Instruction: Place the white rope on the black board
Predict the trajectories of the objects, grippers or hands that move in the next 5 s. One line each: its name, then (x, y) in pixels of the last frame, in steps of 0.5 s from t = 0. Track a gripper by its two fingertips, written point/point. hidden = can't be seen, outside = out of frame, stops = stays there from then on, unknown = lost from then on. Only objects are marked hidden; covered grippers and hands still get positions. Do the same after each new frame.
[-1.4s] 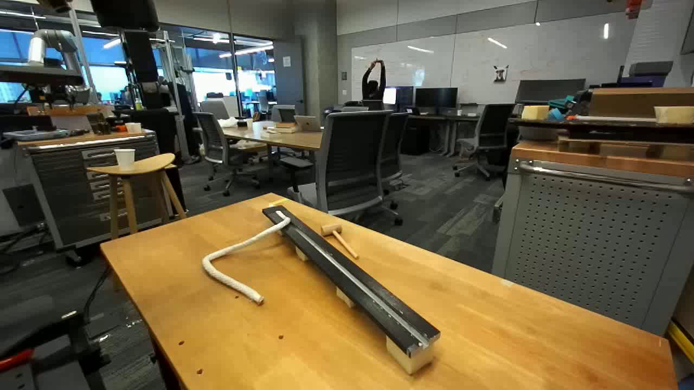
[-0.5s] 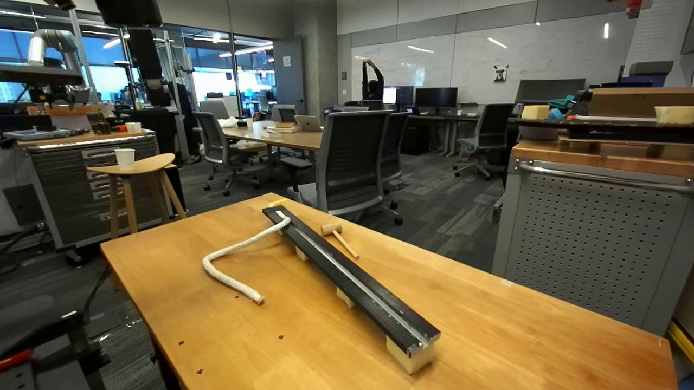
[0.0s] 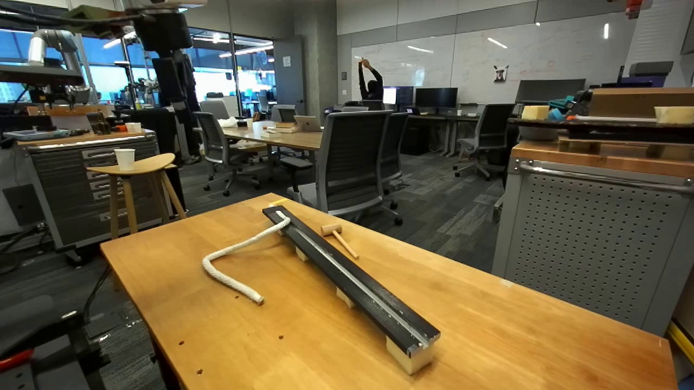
gripper: (188, 122)/(195, 112) (226, 145)/(241, 130) (240, 178)/(261, 162) (239, 185)/(261, 169) (229, 169)/(249, 153) (233, 188)/(254, 171) (236, 222)/(260, 205) (248, 253)/(272, 235) (258, 272)/(284, 254) (254, 291)/(281, 273) (246, 302)/(274, 285)

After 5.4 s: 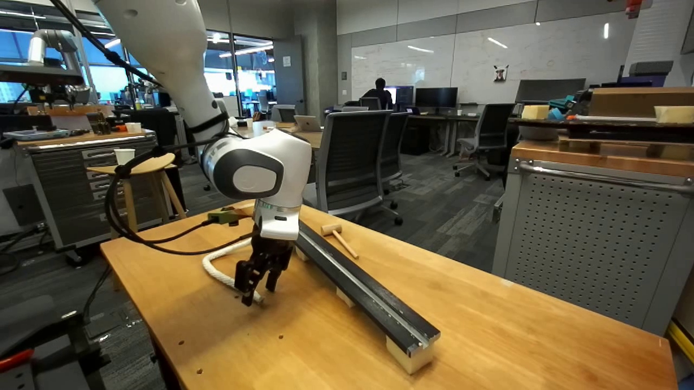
white rope: (234, 255) (235, 255) (236, 253) (238, 252) (253, 248) (274, 246) (297, 239) (313, 237) (319, 240) (324, 244) (328, 249)
gripper: (247, 304)/(269, 290) (257, 298)/(263, 294) (258, 297)/(261, 295) (269, 278)/(272, 276) (289, 251)/(292, 249) (314, 227)/(317, 224) (342, 208)/(346, 205) (361, 202)/(366, 200) (372, 210)/(377, 208) (388, 227)/(392, 225) (398, 252)/(403, 251)

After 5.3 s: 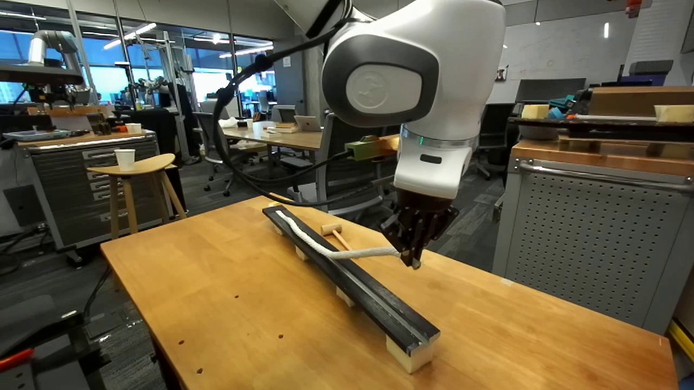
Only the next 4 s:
white rope: (333, 251) (335, 256) (337, 260) (338, 264) stops
gripper: (407, 264)/(412, 262) (411, 286)/(416, 284) (414, 306)/(419, 304) (409, 324)/(414, 322) (408, 328)/(413, 326) (409, 330)/(414, 328) (408, 333)/(419, 329) (399, 334)/(435, 321) (387, 294)/(425, 273)

